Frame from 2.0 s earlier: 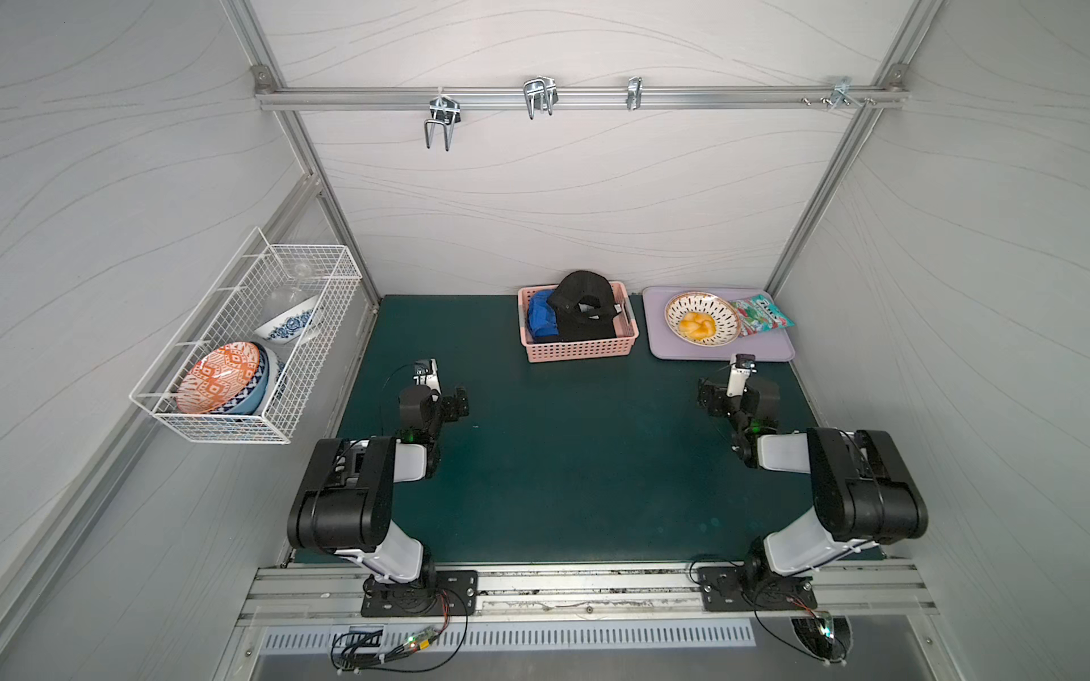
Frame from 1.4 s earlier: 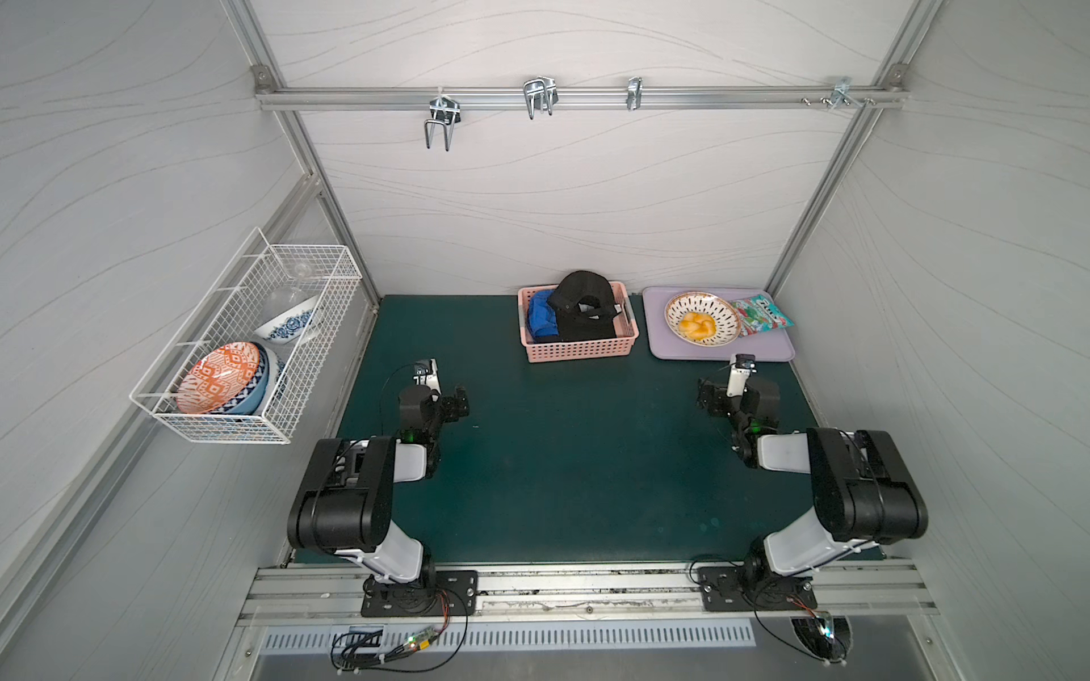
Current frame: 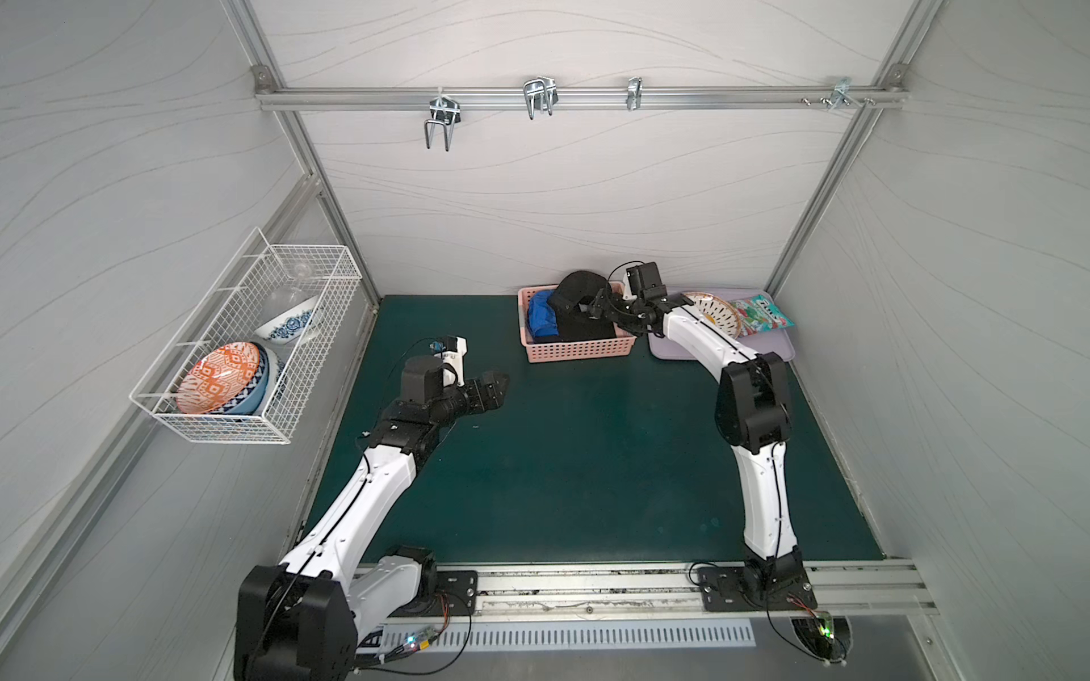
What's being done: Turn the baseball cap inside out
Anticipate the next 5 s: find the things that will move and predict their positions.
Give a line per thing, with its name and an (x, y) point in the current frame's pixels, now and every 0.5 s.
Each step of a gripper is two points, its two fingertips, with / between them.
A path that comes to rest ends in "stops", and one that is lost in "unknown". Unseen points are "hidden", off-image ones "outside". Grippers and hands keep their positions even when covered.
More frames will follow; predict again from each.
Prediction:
black baseball cap: (584, 306) (584, 306) (596, 303) (618, 300) (657, 320) (645, 327) (625, 352) (606, 377) (594, 395) (598, 408) (602, 401)
robot's left gripper: (476, 383)/(509, 379) (479, 389)/(511, 384) (480, 363)/(516, 365) (533, 330)/(573, 354) (590, 324)/(625, 363) (606, 296)/(644, 334) (613, 309)/(616, 311) (587, 332)/(590, 334) (594, 354)/(597, 356) (606, 366)/(609, 367) (607, 365)/(609, 366)
robot's right gripper: (592, 307)/(621, 320) (596, 303)/(599, 305) (604, 276)/(604, 276) (632, 267)/(633, 267) (671, 291)/(671, 291) (657, 304)/(657, 304) (650, 319)/(654, 322) (658, 377)/(690, 360) (613, 401)/(649, 368) (603, 385)/(639, 351) (615, 360)/(616, 360)

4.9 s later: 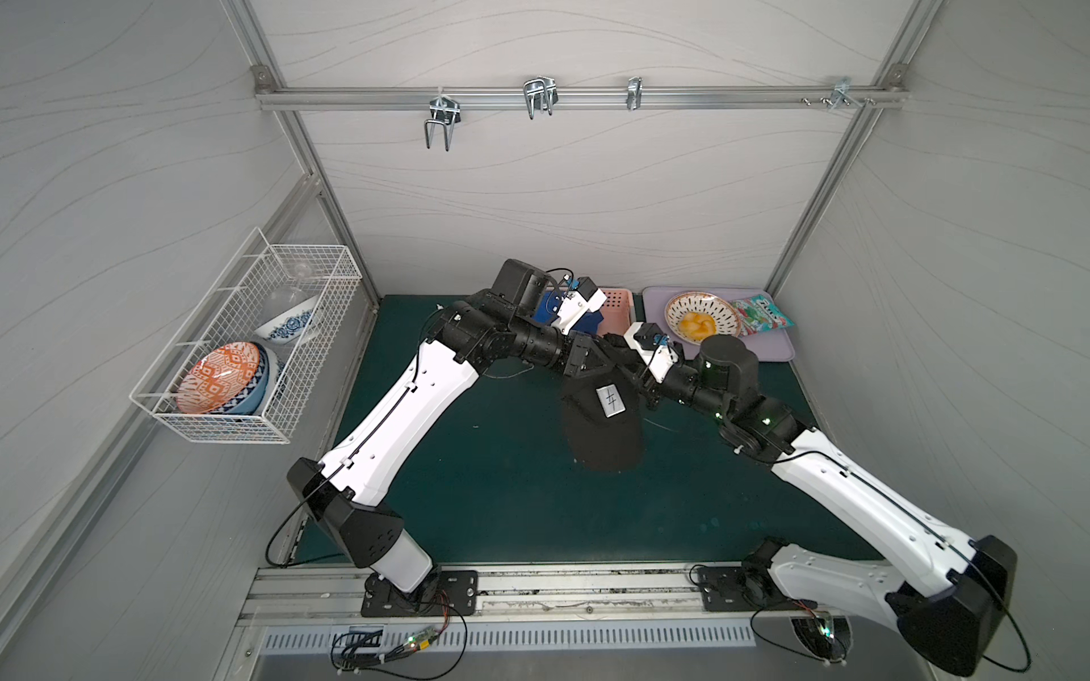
black baseball cap: (601, 403) (604, 390) (606, 376) (608, 363) (595, 358) (589, 345) (581, 361) (582, 376) (588, 377) (588, 356) (575, 329)
robot's left gripper: (610, 368)/(611, 369) (545, 365)/(582, 377) (543, 405)/(568, 395) (585, 396)/(593, 393) (568, 388)/(569, 388) (562, 372)/(562, 371) (548, 388)/(549, 387) (550, 400)/(550, 399) (550, 405)/(551, 404) (557, 375)/(557, 375) (551, 360)/(551, 360)
robot's right gripper: (614, 360)/(621, 351) (639, 361)/(640, 361) (652, 348)/(653, 348) (650, 340)/(651, 340) (636, 341)/(636, 342) (633, 338)/(632, 339) (665, 331)/(672, 329) (606, 344)/(628, 317) (623, 313)/(623, 313) (626, 333)/(630, 337) (692, 305)/(703, 322)

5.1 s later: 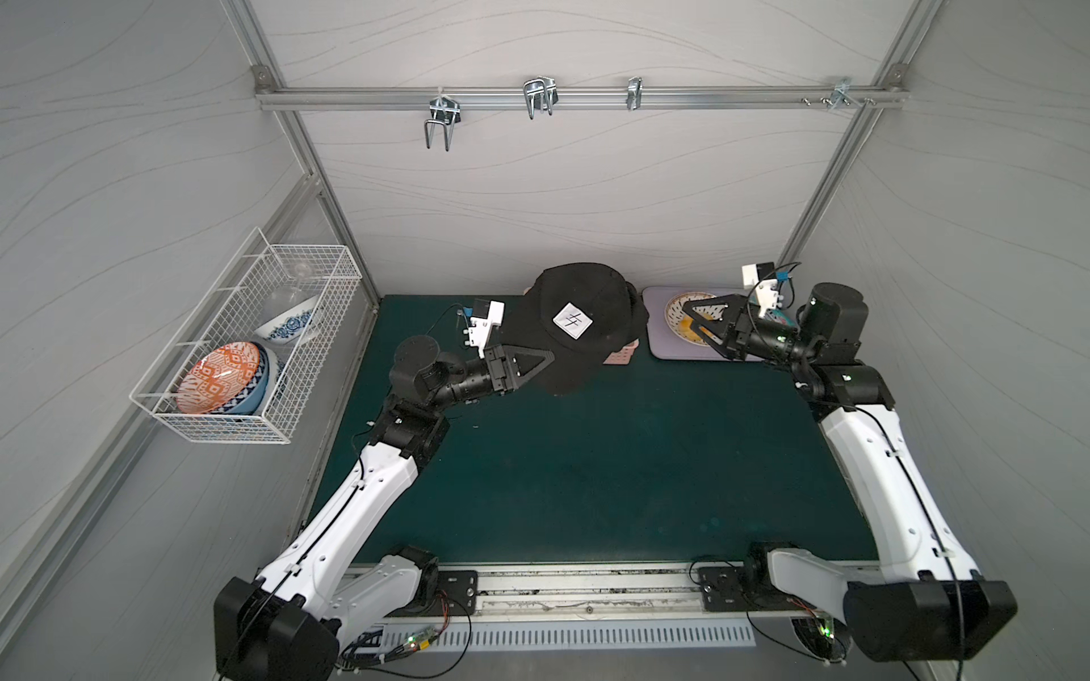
black baseball cap: (572, 323) (574, 315) (571, 310) (561, 299) (555, 276) (575, 276) (577, 278) (580, 279) (582, 295) stops
robot's left gripper: (553, 357)/(554, 357) (554, 352)/(554, 351) (553, 347)/(553, 346) (551, 333)/(551, 333) (548, 315)/(548, 314) (561, 314)/(560, 313) (565, 314)/(564, 313) (568, 323)/(568, 322) (569, 343)/(568, 341) (555, 340)/(555, 340) (547, 340)/(546, 340)
robot's right gripper: (684, 307)/(692, 323) (648, 303)/(650, 317) (642, 305)/(642, 305) (617, 339)/(617, 339) (627, 292)/(624, 310) (607, 258)/(604, 271) (603, 233)/(591, 242) (598, 265)/(587, 269) (600, 276)/(588, 281) (623, 274)/(615, 280) (665, 253)/(649, 263)

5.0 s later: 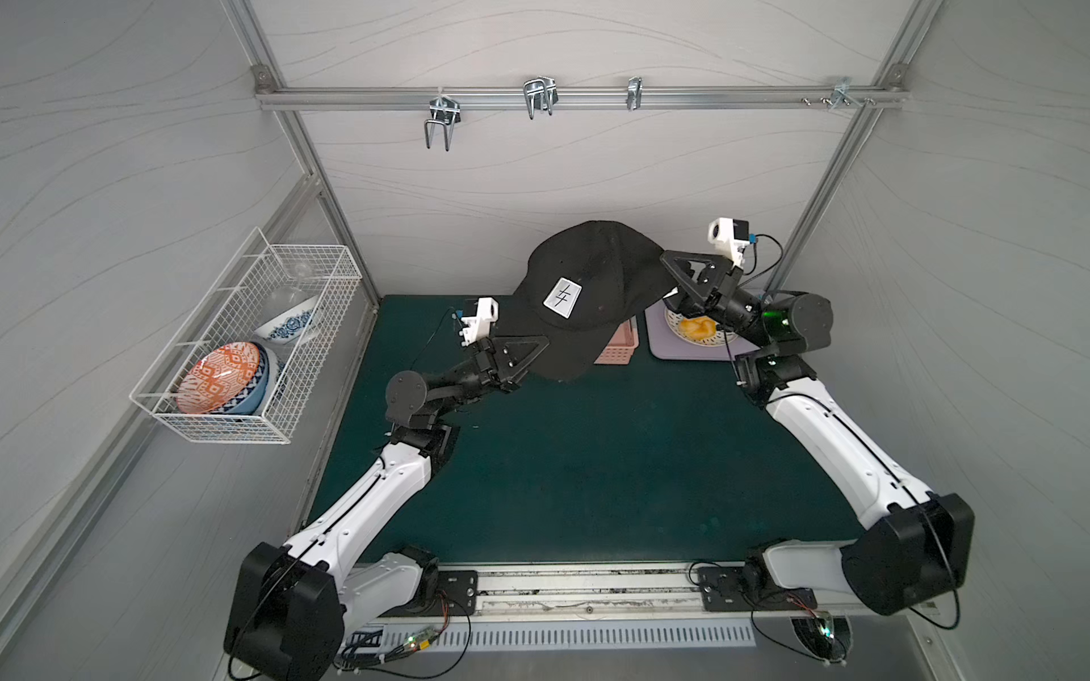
black baseball cap: (584, 296) (573, 284) (561, 272) (567, 335) (572, 356) (576, 358) (577, 347) (567, 361) (565, 373) stops
robot's left gripper: (547, 340)/(546, 340) (542, 315)/(541, 315) (540, 312)/(540, 312) (545, 376)/(546, 377) (550, 391)/(551, 392) (552, 392)/(553, 394) (553, 378)/(554, 379) (545, 392)/(546, 393) (543, 401)/(544, 401) (547, 399)/(548, 400) (555, 404)/(556, 404)
robot's right gripper: (665, 253)/(649, 263) (622, 287)/(622, 287) (647, 301)/(648, 318) (667, 313)/(685, 305) (635, 321)/(646, 312) (623, 336)/(623, 335) (631, 332)/(629, 332) (657, 317)/(655, 317) (630, 350)/(648, 334) (601, 372)/(624, 354) (582, 385)/(602, 367)

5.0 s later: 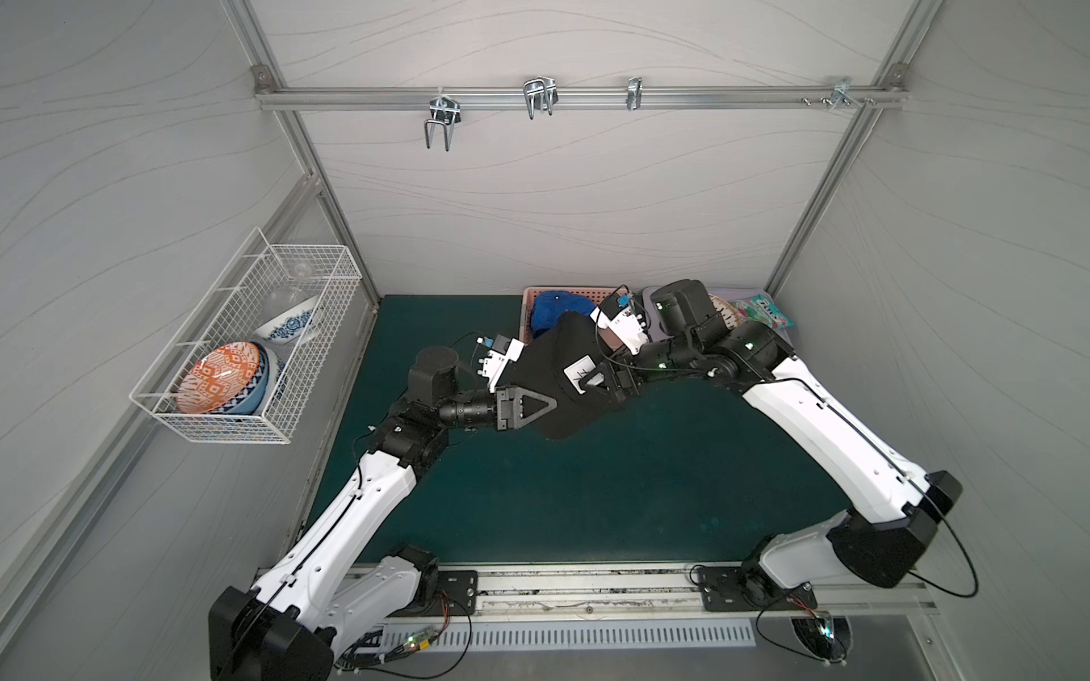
black baseball cap: (569, 375) (559, 356) (599, 393) (610, 424) (580, 433) (576, 434) (576, 434) (576, 434) (577, 434) (577, 431) (563, 426)
robot's left gripper: (555, 404)/(556, 404) (545, 385)/(545, 385) (583, 410)/(584, 409) (591, 438)/(592, 437) (523, 447)/(547, 438) (522, 430)/(559, 438) (577, 414)/(611, 441) (589, 406)/(610, 429) (590, 403)/(619, 434) (585, 400)/(609, 433) (552, 392)/(585, 418)
robot's right gripper: (582, 385)/(602, 367) (647, 357)/(672, 348) (696, 352)/(726, 363) (706, 358)/(736, 370) (669, 391)/(700, 396) (653, 421)/(674, 431) (641, 423)/(658, 436) (630, 426)/(643, 438) (624, 435)/(627, 438) stops

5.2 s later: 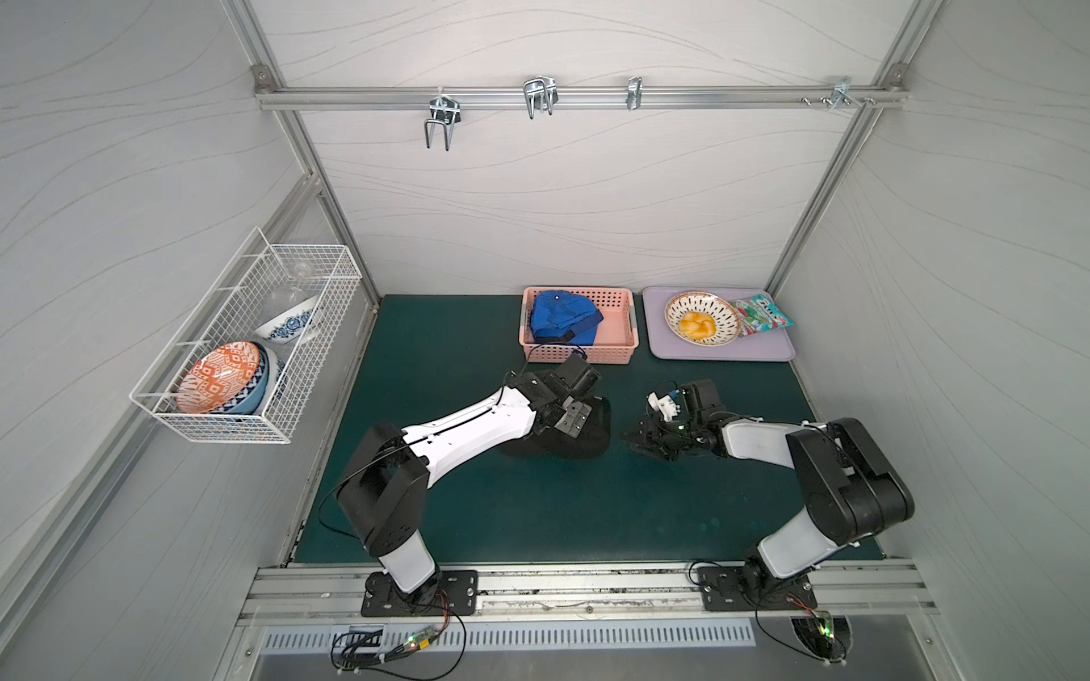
black baseball cap: (557, 424) (555, 424) (551, 423) (541, 421) stops
blue baseball cap: (564, 318) (564, 318) (564, 318) (564, 318) (564, 318) (564, 318) (563, 318) (563, 311) (573, 297) (608, 296) (617, 325)
robot's left gripper: (537, 393)/(574, 415) (538, 393)/(576, 413) (538, 402)/(573, 423) (508, 409)/(543, 429) (503, 359)/(545, 369) (496, 400)/(535, 407) (495, 404)/(533, 412) (489, 400)/(529, 409) (478, 349)/(522, 366) (562, 310)/(603, 342) (575, 309)/(617, 338)
robot's right gripper: (622, 436)/(632, 445) (611, 408)/(625, 415) (606, 404)/(614, 408) (590, 403)/(600, 407) (600, 342)/(621, 347) (588, 315)/(612, 328) (579, 301)/(599, 319) (580, 304)/(580, 304) (584, 255)/(584, 255) (607, 264)/(607, 264) (628, 286)/(628, 286)

